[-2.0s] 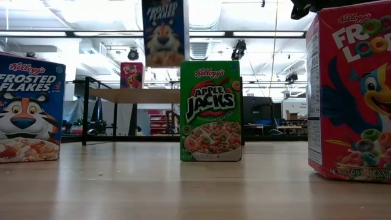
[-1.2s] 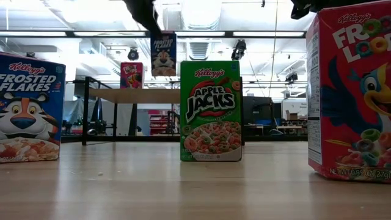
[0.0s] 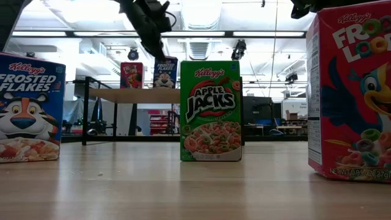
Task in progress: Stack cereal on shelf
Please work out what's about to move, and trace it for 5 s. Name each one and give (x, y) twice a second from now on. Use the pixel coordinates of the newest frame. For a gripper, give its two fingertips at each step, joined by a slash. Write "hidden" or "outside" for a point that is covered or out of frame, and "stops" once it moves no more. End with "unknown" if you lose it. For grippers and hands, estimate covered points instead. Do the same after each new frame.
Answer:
robot's left gripper: (165, 63)/(164, 60) (164, 66)/(163, 64) (164, 67)/(163, 65) (165, 67)/(164, 65) (163, 43)/(163, 39) (169, 8)/(168, 1) (154, 23)/(154, 19) (136, 28)/(136, 24) (122, 31)/(124, 30) (112, 29)/(114, 26) (110, 27)/(112, 25)
robot's right gripper: outside outside outside outside outside (256, 20)/(256, 20) (232, 49)/(232, 49) (202, 49)/(202, 49) (183, 47)/(183, 47) (175, 46)/(178, 48) (163, 53)/(167, 57)

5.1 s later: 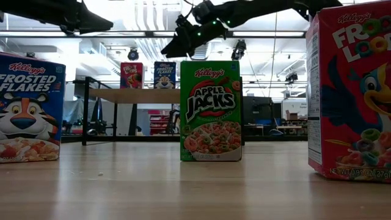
robot's right gripper: (162, 53)/(167, 56) (164, 62)/(169, 65) (165, 64)/(171, 68) (163, 63)/(170, 68) (165, 65)/(170, 69) (165, 66)/(170, 69) (165, 65)/(170, 68) (166, 61)/(171, 64) (176, 36)/(181, 42) (206, 61)/(208, 61) (212, 68)/(212, 68)

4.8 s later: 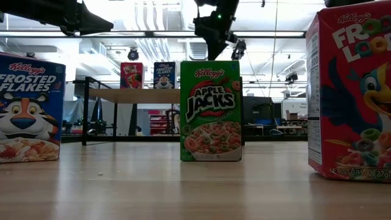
robot's left gripper: (111, 29)/(113, 26) (111, 29)/(113, 26) (111, 29)/(113, 26) (111, 29)/(113, 26) (111, 29)/(113, 26) (111, 29)/(113, 26) (111, 29)/(113, 26) (111, 28)/(113, 25) (115, 15)/(112, 5) outside outside
robot's right gripper: (210, 65)/(211, 65) (213, 70)/(213, 70) (197, 69)/(197, 69) (197, 70)/(197, 70) (197, 69)/(197, 69) (196, 68)/(196, 68) (195, 68)/(195, 68) (192, 60)/(192, 60) (186, 48)/(186, 48) (209, 37)/(209, 37) (238, 21)/(238, 21)

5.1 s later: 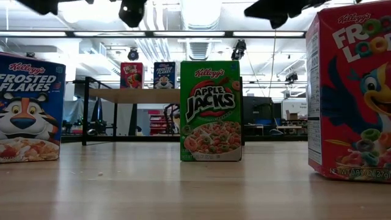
green Apple Jacks box: (211, 111) (211, 111) (211, 111) (211, 110) (210, 94) (200, 46) (197, 47) (201, 61) (204, 71) stops
robot's left gripper: outside (198, 33)/(194, 20) (204, 65)/(200, 55) (206, 76)/(202, 70) (205, 63)/(202, 58) (190, 16)/(189, 11) (190, 29)/(189, 26) (194, 45)/(194, 43) (202, 57)/(203, 55) stops

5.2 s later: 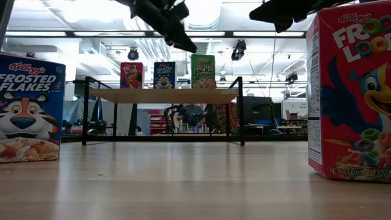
robot's left gripper: (195, 50)/(195, 48) (186, 52)/(185, 50) (189, 63)/(189, 63) (190, 64)/(190, 64) (188, 63)/(188, 63) (191, 50)/(191, 50) (169, 9)/(169, 9) (112, 26)/(112, 26) (55, 29)/(55, 29) (40, 57)/(39, 45) (34, 64)/(29, 53)
robot's right gripper: (247, 19)/(247, 19) (244, 32)/(244, 32) (244, 35)/(244, 35) (245, 36)/(245, 36) (245, 36)/(245, 36) (247, 42)/(247, 42) (253, 36)/(253, 36) stops

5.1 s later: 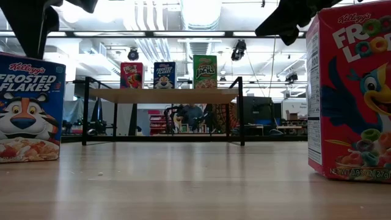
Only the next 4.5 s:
blue Frosted Flakes box: (26, 108) (26, 108) (25, 108) (40, 90) (82, 49) (132, 33) (151, 42) (156, 56) (159, 64) (162, 71)
robot's left gripper: (33, 65)/(28, 54) (35, 80)/(27, 75) (35, 81)/(26, 78) (37, 71)/(25, 65) (89, 28)/(71, 20) (135, 14)/(126, 9) (151, 29)/(146, 27) (156, 46)/(152, 45) (162, 57)/(159, 56) (163, 61)/(161, 60)

